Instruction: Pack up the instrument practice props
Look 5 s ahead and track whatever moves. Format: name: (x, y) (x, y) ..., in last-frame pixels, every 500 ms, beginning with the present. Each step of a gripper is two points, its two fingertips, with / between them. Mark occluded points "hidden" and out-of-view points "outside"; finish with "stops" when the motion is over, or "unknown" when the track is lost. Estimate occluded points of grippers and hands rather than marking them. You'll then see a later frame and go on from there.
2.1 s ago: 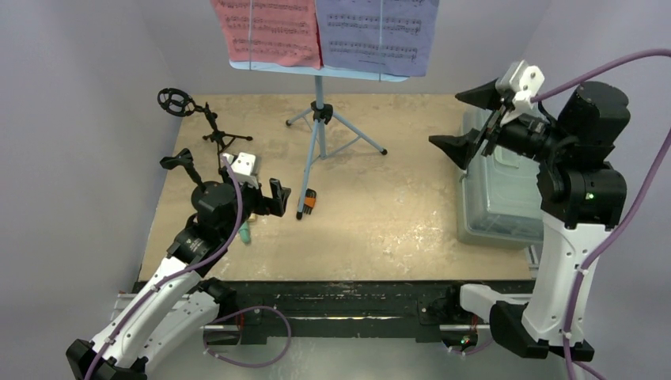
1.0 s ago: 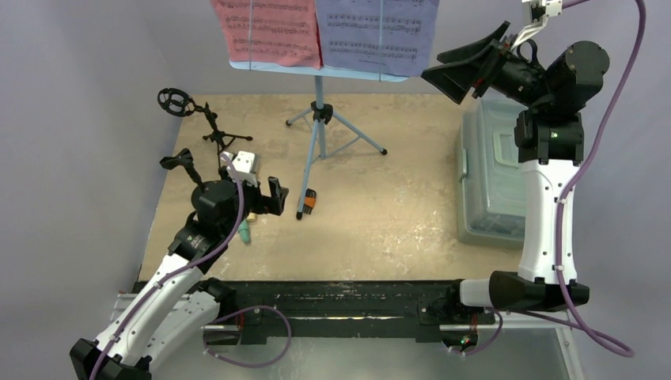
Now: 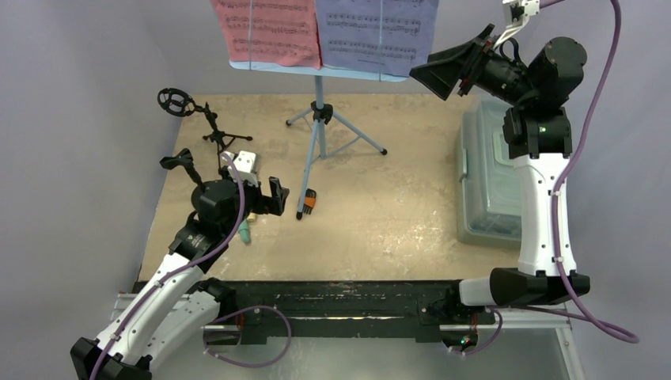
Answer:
purple music sheet: (377, 29) (373, 30) (374, 31) (384, 51) (394, 71) (396, 115) (384, 186) (376, 181) (382, 179) (399, 189) (405, 183)
white paper sheet: hidden hidden hidden hidden hidden (391, 111) (377, 184) (374, 179) (382, 179) (399, 189) hidden
robot's left gripper: (256, 182)/(287, 189) (256, 182)/(287, 189) (256, 182)/(287, 189) (256, 182)/(287, 189) (256, 182)/(287, 189) (266, 181)/(294, 193) (284, 184)/(307, 201) (316, 210)/(330, 227) (333, 205)/(348, 216) (328, 213)/(347, 217) (328, 220)/(347, 225)
robot's right gripper: (412, 68)/(427, 56) (405, 62)/(417, 52) (406, 40)/(409, 37) (451, 4)/(452, 3) (514, 6)/(516, 5) (455, 133)/(456, 132) (423, 157)/(424, 157) (407, 172)/(407, 172) (400, 182)/(400, 182) (408, 188)/(408, 188) (422, 177)/(423, 177)

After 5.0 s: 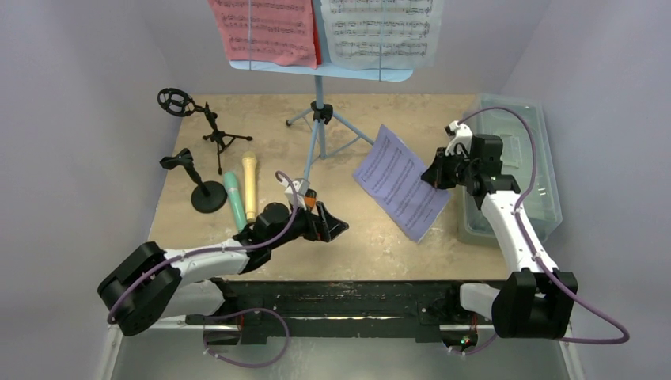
purple music sheet: (405, 183) (416, 137) (417, 126) (412, 137) stops
robot's left gripper: (328, 220)/(347, 224) (302, 192)/(328, 204) (273, 190)/(303, 208) (275, 195)/(303, 214) (275, 193)/(302, 212) stops
robot's right gripper: (423, 176)/(423, 176) (439, 136)/(440, 136) (435, 124)/(436, 124) (427, 130)/(431, 131) (428, 114)/(453, 116) (466, 104)/(502, 103) (448, 90)/(484, 65) (428, 71)/(450, 41) (416, 65)/(434, 34) (421, 58)/(425, 50) (412, 47)/(416, 39)

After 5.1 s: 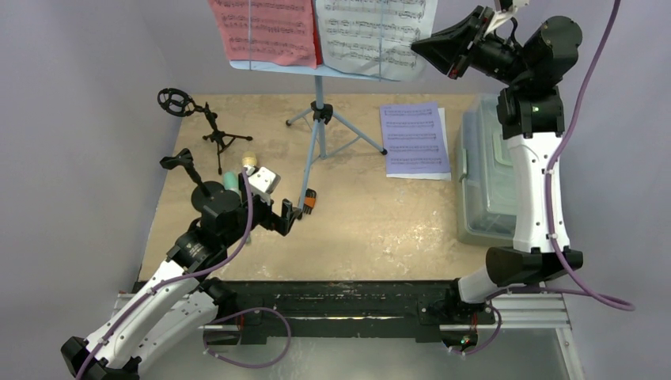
white music sheet: (375, 32) (398, 36) (420, 40) (442, 44) (448, 54) (444, 72) (417, 102) (394, 121) (397, 122) (405, 122) (412, 127)
robot's right gripper: (414, 42)/(415, 40) (439, 44)/(440, 43) (459, 61)/(460, 60) (470, 77)/(471, 77) (475, 92)/(476, 92) (463, 112)/(464, 112) (448, 128)/(449, 128) (435, 133)/(435, 133) (431, 140)/(432, 140) (430, 145)/(431, 145) (428, 153)/(429, 153)

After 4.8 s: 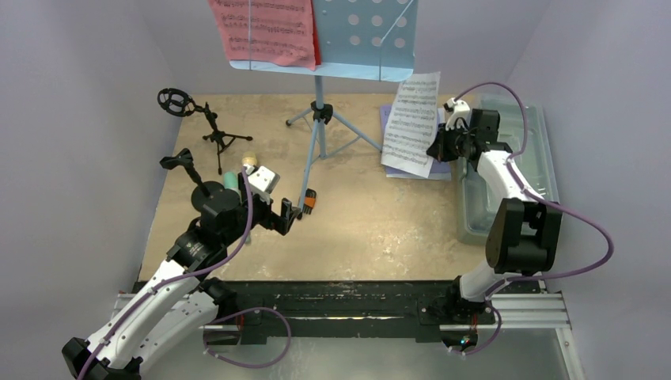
white music sheet: (412, 126) (412, 130) (412, 135) (413, 135) (411, 133) (412, 143) (416, 149) stops
robot's left gripper: (272, 190)/(299, 208) (272, 190)/(299, 208) (272, 190)/(299, 208) (272, 190)/(299, 208) (272, 190)/(299, 208) (272, 190)/(299, 208) (272, 190)/(299, 208) (271, 188)/(299, 206) (273, 190)/(299, 204) (268, 182)/(292, 196) (255, 165)/(280, 181)
robot's right gripper: (428, 152)/(429, 152) (428, 157)/(429, 157) (428, 161)/(429, 161) (431, 161)/(432, 161) (432, 156)/(433, 156) (438, 156)/(440, 155) (429, 148)/(447, 141) (419, 147)/(445, 136) (419, 162)/(443, 146) (416, 185)/(437, 166) (416, 185)/(437, 166)

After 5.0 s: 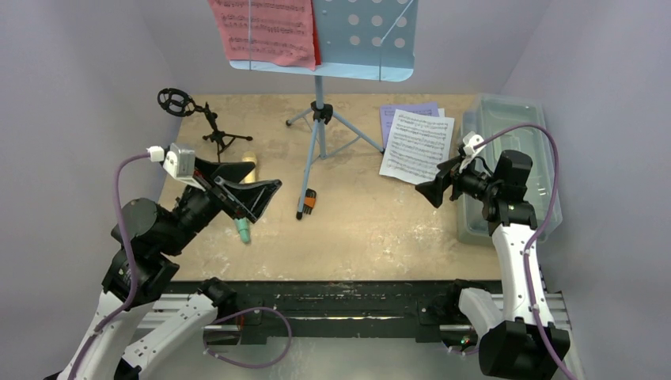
robot's left gripper: (255, 162)/(280, 178) (263, 141)/(290, 154) (257, 134)/(287, 147) (254, 141)/(286, 152) (258, 163)/(289, 172) (258, 171)/(289, 180) (261, 176)/(290, 183) (263, 170)/(292, 176) (260, 174)/(289, 180) stops
robot's right gripper: (416, 185)/(437, 166) (416, 186)/(437, 166) (415, 189)/(435, 169) (417, 192)/(436, 170) (416, 195)/(431, 167) (403, 195)/(413, 158) (370, 181)/(373, 138) (310, 132)/(321, 84) (285, 81)/(316, 55) (286, 55)/(324, 42) (278, 61)/(314, 48)

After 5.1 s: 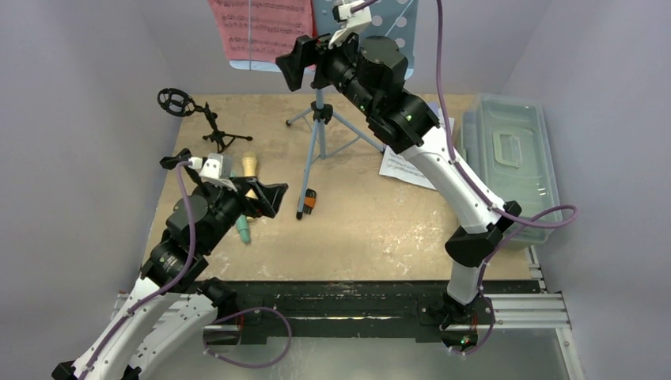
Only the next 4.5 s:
pink music sheet: (265, 25) (265, 25) (264, 25) (262, 26) (262, 24) (296, 41) (309, 124) (325, 164) (345, 183) (366, 202)
robot's left gripper: (257, 177)/(286, 183) (256, 179)/(284, 185) (256, 179)/(285, 186) (256, 181)/(285, 187) (256, 182)/(285, 188) (255, 183)/(284, 189) (257, 183)/(286, 191) (264, 180)/(292, 197) (265, 185)/(294, 204) (262, 185)/(291, 203)
robot's right gripper: (278, 58)/(315, 45) (279, 51)/(316, 41) (275, 56)/(312, 47) (275, 46)/(300, 37) (285, 27)/(286, 26) outside (344, 57)/(345, 56) (373, 181)/(373, 180) (393, 207)/(393, 206) (403, 198)/(403, 198)

